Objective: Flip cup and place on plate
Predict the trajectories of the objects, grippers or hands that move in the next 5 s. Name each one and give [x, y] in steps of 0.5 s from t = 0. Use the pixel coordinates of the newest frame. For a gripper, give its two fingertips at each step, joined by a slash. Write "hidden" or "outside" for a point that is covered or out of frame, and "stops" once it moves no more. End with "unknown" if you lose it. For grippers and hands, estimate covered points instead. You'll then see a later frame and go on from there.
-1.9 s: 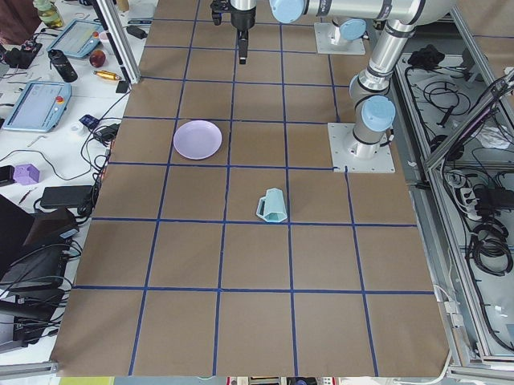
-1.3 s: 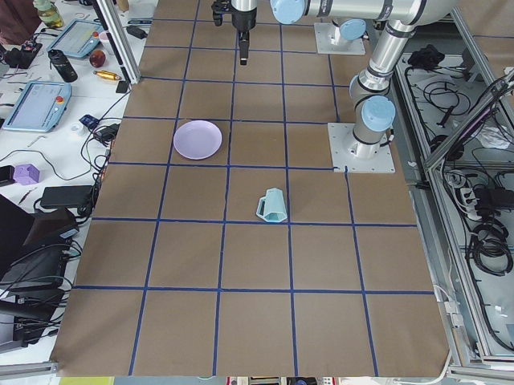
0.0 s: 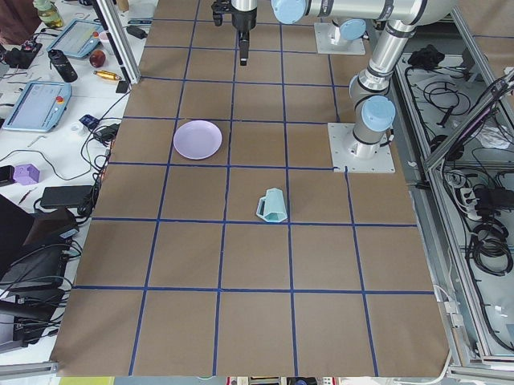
robot's left gripper: [243, 66]/[242, 49] [243, 66]/[243, 50] [242, 75]/[241, 59] [244, 99]/[244, 81] [252, 128]/[253, 108] [260, 156]/[262, 133] [264, 184]/[267, 159] [268, 209]/[273, 184] [271, 223]/[276, 197] [272, 222]/[277, 198] [274, 218]/[278, 195]

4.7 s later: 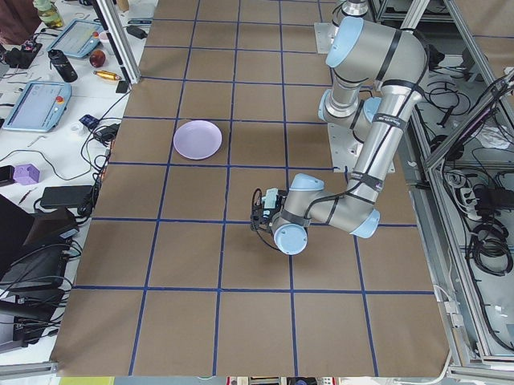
mint green faceted cup: [272, 206] [271, 204] [271, 202] [270, 201] hidden hidden hidden hidden [213, 114] [206, 119] [199, 124]
robot's left gripper: [274, 220]/[278, 197] [275, 215]/[279, 192] [276, 210]/[280, 188] [276, 200]/[277, 187] [275, 187]/[275, 186] [266, 171]/[266, 170] [251, 136]/[251, 135] [232, 107]/[233, 106] [219, 100]/[219, 99] [212, 106]/[212, 105] [209, 114]/[209, 113]

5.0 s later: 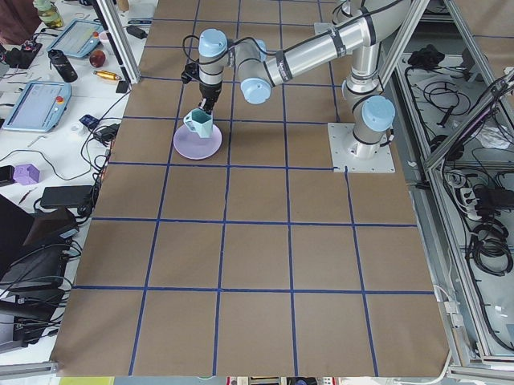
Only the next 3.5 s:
mint green faceted cup: [199, 124] [200, 129] [200, 133] stops
robot's left gripper: [209, 114]/[209, 113] [210, 120]/[210, 119] [209, 124]/[209, 123] [209, 127]/[211, 124] [205, 125]/[214, 112] [212, 108]/[221, 91] [230, 80]/[235, 64] [244, 64]/[243, 47]

